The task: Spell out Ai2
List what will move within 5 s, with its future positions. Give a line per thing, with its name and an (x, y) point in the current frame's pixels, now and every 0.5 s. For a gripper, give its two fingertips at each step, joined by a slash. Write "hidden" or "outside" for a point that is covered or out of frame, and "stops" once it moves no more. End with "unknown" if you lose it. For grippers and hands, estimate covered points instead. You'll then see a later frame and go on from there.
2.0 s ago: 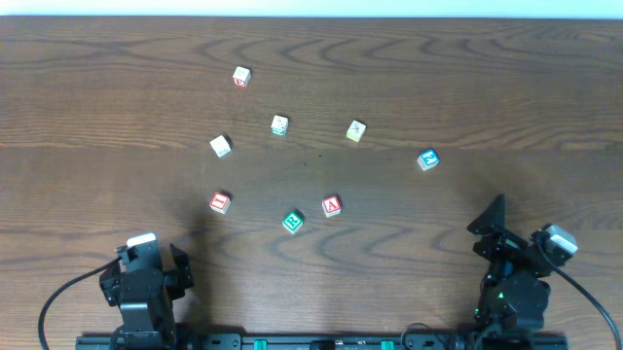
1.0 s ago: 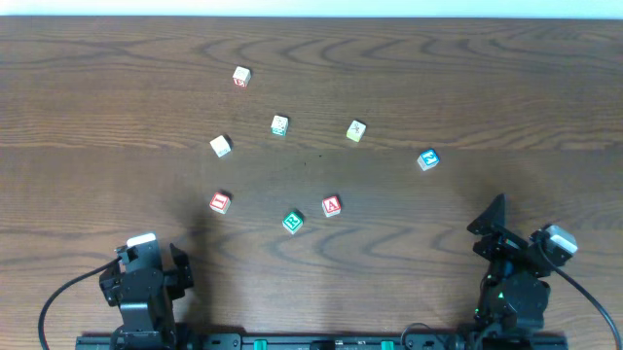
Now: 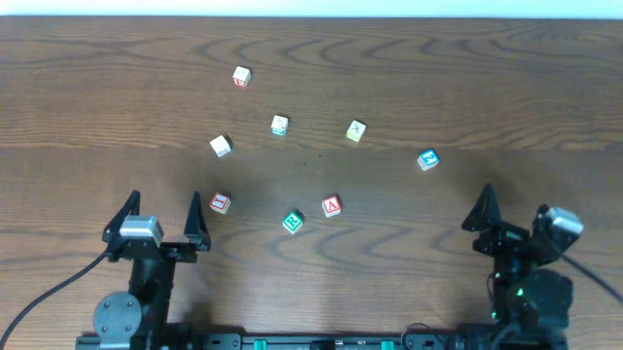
robot's left gripper: (138, 191)/(194, 193) (109, 131)/(175, 132) (156, 102)/(210, 101) (189, 168)/(236, 166) (195, 158)/(246, 175) (180, 158)/(232, 174) (178, 161)/(230, 176) (178, 162)/(231, 175) (178, 163)/(231, 175) (178, 163)/(231, 175) (188, 164)/(241, 174)
robot's right gripper: (488, 186)/(537, 205) (499, 127)/(554, 148) (444, 144)/(497, 159) (388, 177)/(439, 176) (335, 189)/(382, 180) (315, 205)/(358, 194) (315, 206)/(351, 197) (323, 208)/(344, 203) (317, 197)/(330, 195) (297, 168)/(315, 167) (310, 158)/(354, 158)

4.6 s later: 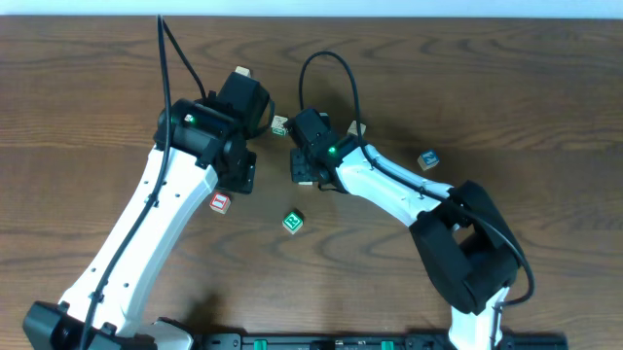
red letter A block: (306, 176) hidden hidden hidden hidden hidden hidden hidden hidden hidden (273, 158)
robot's left gripper: (178, 163)/(231, 175) (191, 161)/(244, 171) (248, 164)/(294, 174) (287, 178)/(327, 187) (299, 174)/(335, 181) (298, 175)/(328, 181) (303, 182)/(323, 186) (299, 176)/(320, 179) (284, 168)/(300, 171) (261, 153)/(283, 154) (233, 160)/(266, 162)
robot's right gripper: (298, 166)/(317, 165) (311, 145)/(358, 146) (390, 154)/(444, 164) (422, 160)/(476, 173) stops

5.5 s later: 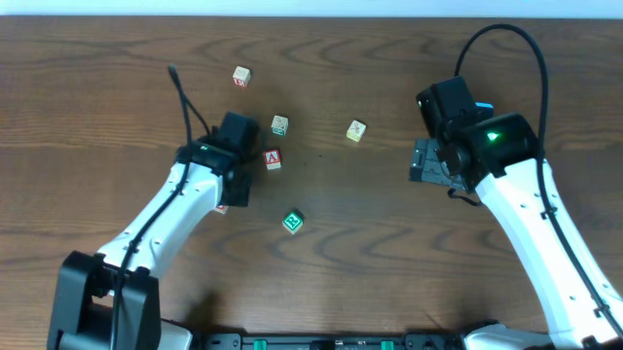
robot's left gripper: (204, 188)/(234, 191) (210, 201)/(240, 204) (215, 203)/(232, 205) (217, 198)/(228, 198) (233, 200)/(243, 195) (238, 195)/(257, 160) (217, 189)/(260, 183) (220, 183)/(260, 196) (229, 177)/(249, 183) (229, 177)/(260, 185) (231, 163)/(261, 183)

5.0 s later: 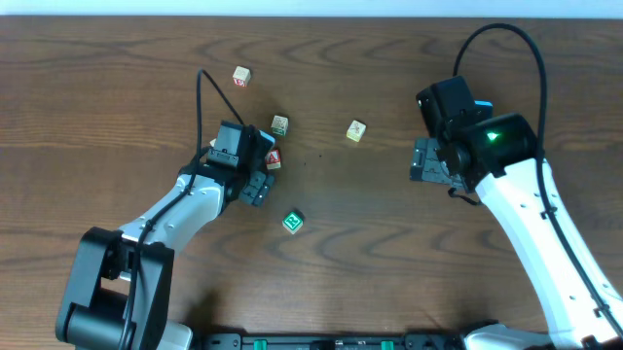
red letter I block: hidden hidden hidden (283, 162) hidden hidden hidden hidden hidden (299, 166) hidden
robot's left gripper: (230, 163)/(261, 182) (243, 176)/(257, 189) (246, 180)/(255, 187) (257, 165)/(267, 172) (292, 146)/(303, 151) (295, 150)/(305, 154) (297, 160)/(307, 164) (291, 163)/(308, 169) (287, 156)/(316, 167) (255, 177)/(298, 193) (234, 174)/(282, 197)

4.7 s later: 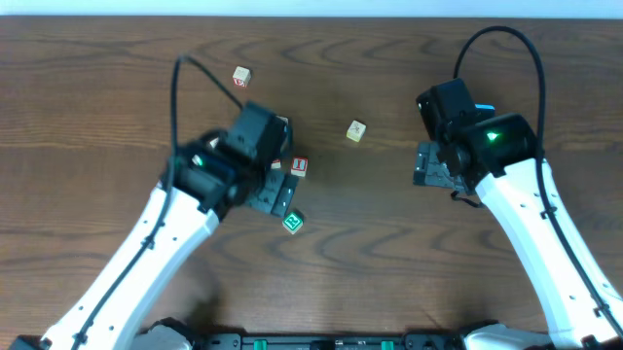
red letter I block: (299, 166) hidden hidden hidden hidden hidden hidden (301, 165) hidden (312, 146) (317, 148)
robot's left gripper: (236, 172)/(284, 193) (256, 153)/(301, 173) (268, 160)/(307, 178) (278, 158)/(316, 175) (289, 167)/(324, 185) (293, 163)/(318, 174) (296, 161)/(310, 166) (297, 157)/(307, 160) (302, 147)/(312, 149) (308, 135)/(318, 138) (312, 136)/(322, 138)
robot's right gripper: (434, 169)/(491, 178) (434, 170)/(491, 179) (442, 173)/(500, 184) (450, 176)/(511, 189) (451, 180)/(511, 193) (450, 180)/(511, 194) (450, 180)/(511, 194) (451, 182)/(511, 195) stops

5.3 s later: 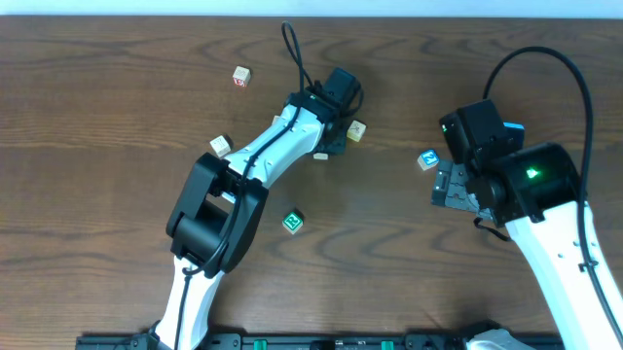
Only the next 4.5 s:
robot's left gripper: (316, 140)/(327, 142) (313, 137)/(323, 138) (314, 138)/(325, 140) (313, 138)/(327, 140) (310, 139)/(329, 141) (299, 143)/(320, 147) (273, 151)/(290, 153) (253, 154)/(291, 160) (256, 161)/(280, 159) (259, 160)/(282, 157)

